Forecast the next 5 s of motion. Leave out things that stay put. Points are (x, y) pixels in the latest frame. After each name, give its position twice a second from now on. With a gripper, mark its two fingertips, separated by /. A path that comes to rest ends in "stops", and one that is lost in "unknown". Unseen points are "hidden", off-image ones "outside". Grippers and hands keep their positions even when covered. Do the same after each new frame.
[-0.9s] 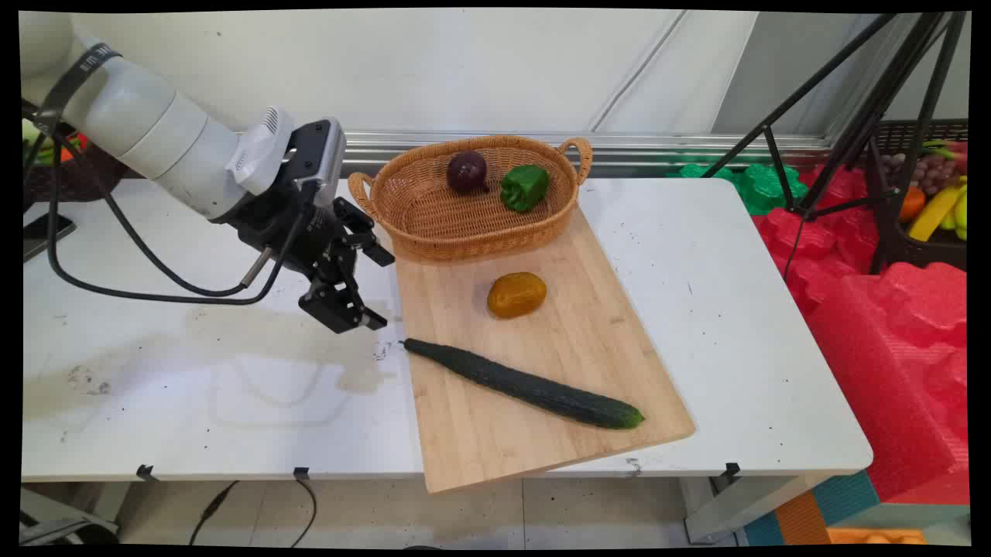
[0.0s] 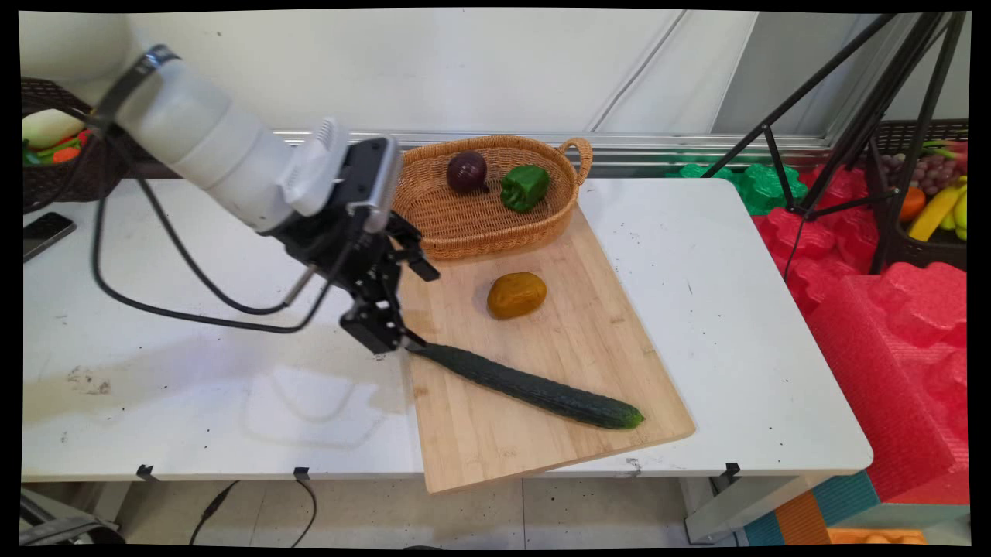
dark green cucumber: (526, 387) (526, 387) (526, 387) (527, 387) (529, 383) (522, 342) (501, 272) (463, 199) (434, 156) (424, 153) (426, 172)
black robot gripper: (421, 344)/(435, 277) (461, 364)/(474, 295) (494, 391)/(504, 327) (513, 411)/(517, 350) (514, 398)/(517, 360) (506, 354)/(509, 323) (487, 284)/(490, 253) (453, 210)/(456, 183) (431, 168)/(436, 144) (424, 165)/(432, 143) (420, 182)/(431, 159)

